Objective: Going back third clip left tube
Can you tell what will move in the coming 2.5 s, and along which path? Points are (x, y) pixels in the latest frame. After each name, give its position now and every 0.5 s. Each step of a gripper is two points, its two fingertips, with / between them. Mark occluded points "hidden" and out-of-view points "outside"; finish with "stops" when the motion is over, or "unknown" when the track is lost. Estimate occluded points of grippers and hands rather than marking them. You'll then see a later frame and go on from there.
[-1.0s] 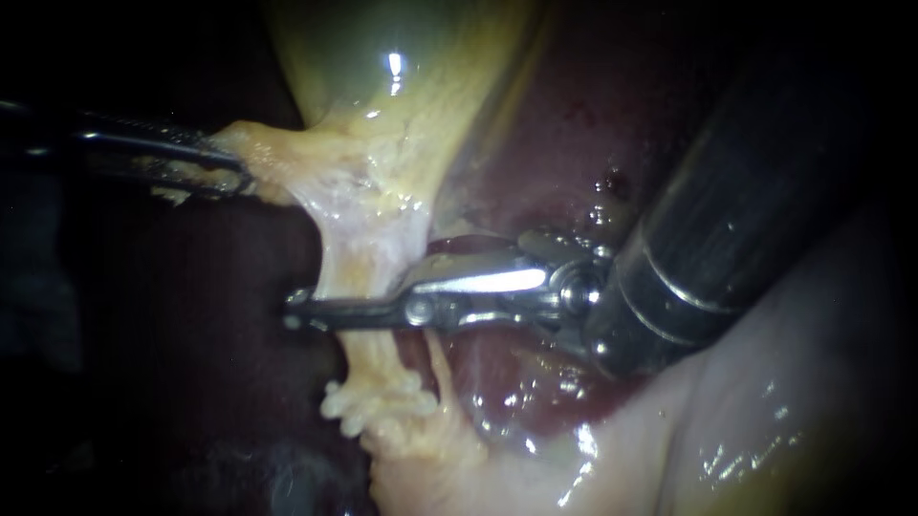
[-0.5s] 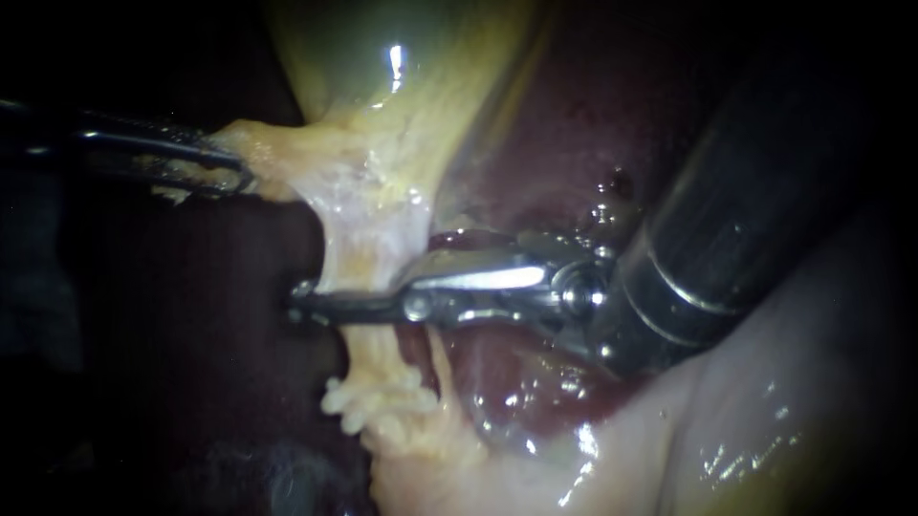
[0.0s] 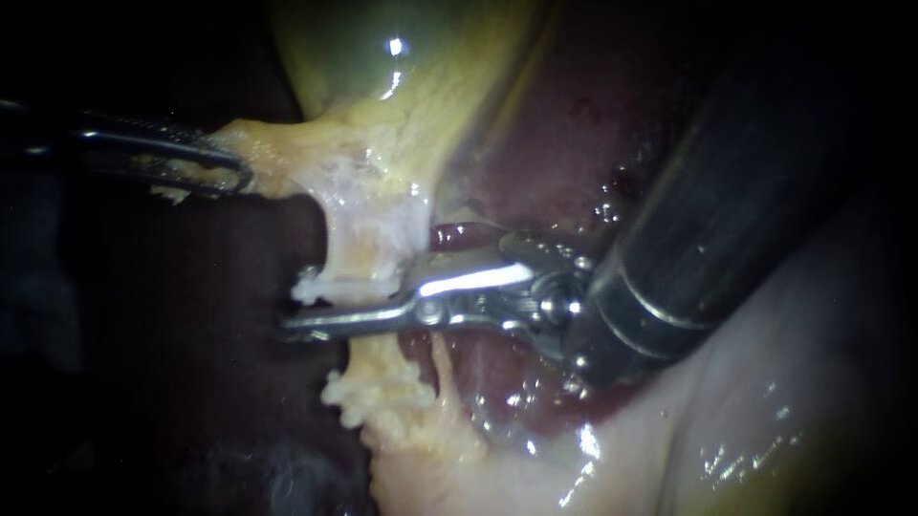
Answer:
white surgical clip: (346, 288) (377, 265) (364, 268) (356, 269) (371, 277) (393, 288)
gallbladder with duct: (389, 142) (393, 139) (391, 140) (390, 140) (398, 143) (410, 146)
left gripper: (250, 166)/(250, 185) (251, 169)/(250, 191) (249, 169)/(248, 191) (248, 169)/(247, 191) (272, 175)/(270, 196) (306, 183)/(304, 205)
right gripper: (301, 280)/(281, 331) (343, 249)/(331, 311) (430, 242)/(427, 323) (503, 241)/(508, 333) (527, 246)/(532, 339) (529, 247)/(535, 340)

